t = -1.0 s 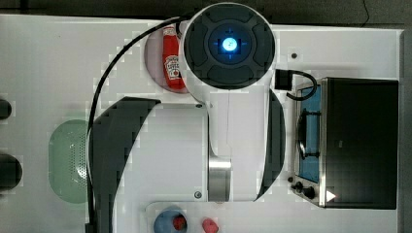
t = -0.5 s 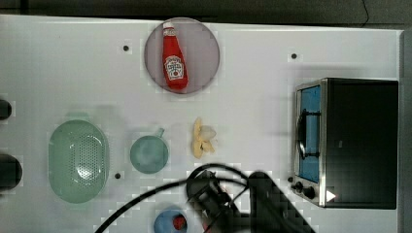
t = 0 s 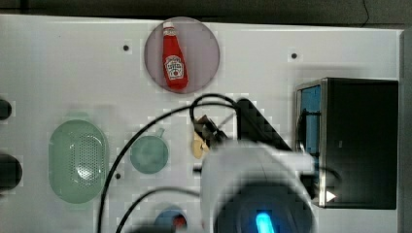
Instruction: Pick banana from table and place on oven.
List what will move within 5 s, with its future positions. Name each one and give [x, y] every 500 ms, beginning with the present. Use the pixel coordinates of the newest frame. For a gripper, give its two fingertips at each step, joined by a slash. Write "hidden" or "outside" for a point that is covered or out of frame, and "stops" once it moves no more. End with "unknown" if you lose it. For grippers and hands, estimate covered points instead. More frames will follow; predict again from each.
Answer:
peeled yellow banana: [203, 138] hidden hidden hidden hidden hidden hidden [228, 131] [269, 135] [337, 141] [376, 156]
gripper: [242, 168]/[212, 132] [222, 156]/[200, 132] [216, 152]/[196, 131] [213, 160]/[194, 142] [203, 154]/[193, 144] [201, 149]/[193, 142] [207, 138]/[197, 128] [224, 158]/[210, 144] [266, 163]/[254, 148] [362, 164]/[352, 153] [390, 174]/[377, 166]

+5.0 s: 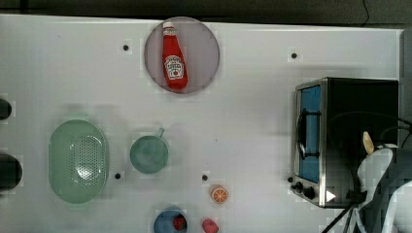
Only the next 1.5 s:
peeled yellow banana: [377, 156] [358, 155] [355, 160] hidden
gripper: [389, 175]/[377, 167] [398, 158]/[367, 143] [406, 157]/[368, 141] [358, 163]/[318, 138]

